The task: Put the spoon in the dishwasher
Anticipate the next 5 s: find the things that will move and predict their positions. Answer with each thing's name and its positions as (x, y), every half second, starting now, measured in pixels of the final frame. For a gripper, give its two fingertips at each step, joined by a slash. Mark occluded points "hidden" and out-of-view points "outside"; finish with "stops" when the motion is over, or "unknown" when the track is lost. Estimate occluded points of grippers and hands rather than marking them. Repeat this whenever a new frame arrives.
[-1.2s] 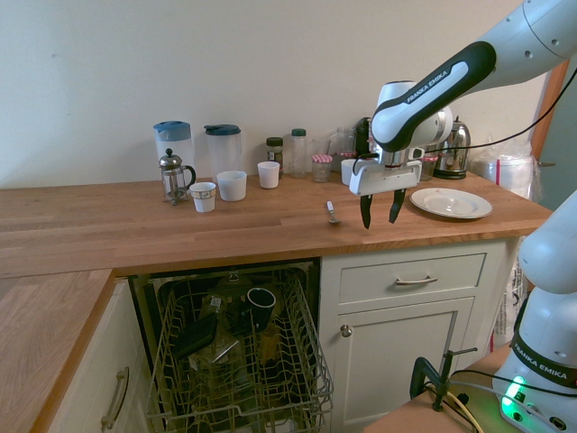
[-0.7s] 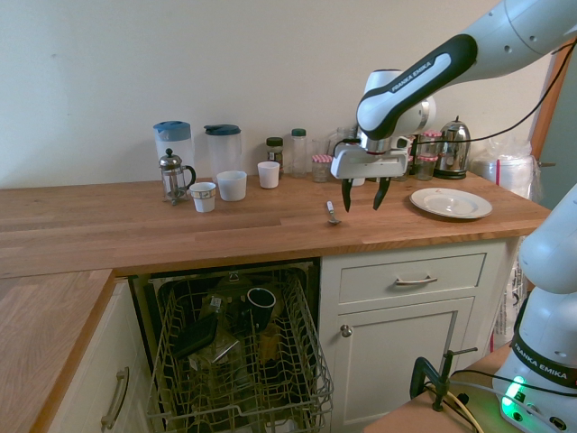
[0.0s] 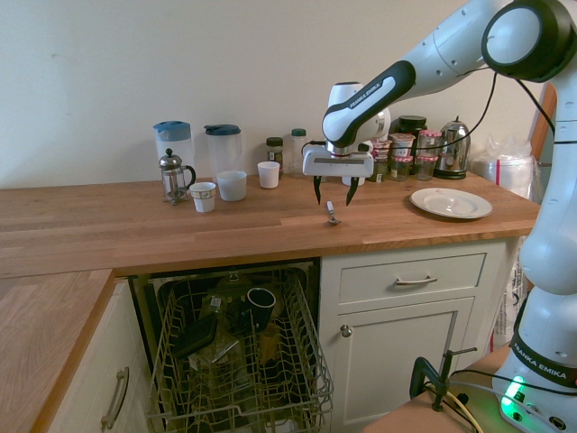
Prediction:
metal spoon with white handle: (332, 213) (332, 213) (332, 213) (332, 213) (331, 215) (330, 219) (325, 226) (313, 250) (297, 302) (284, 350) (278, 381)
robot gripper with black fingers: (319, 205)/(347, 206) (316, 214)/(343, 216) (317, 215)/(343, 216) (323, 215)/(340, 216) (327, 217)/(336, 218) (327, 221)/(333, 222) (323, 227)/(327, 228) (311, 251)/(315, 252) (295, 302)/(299, 301) (281, 349)/(286, 348) (276, 378)/(281, 377)

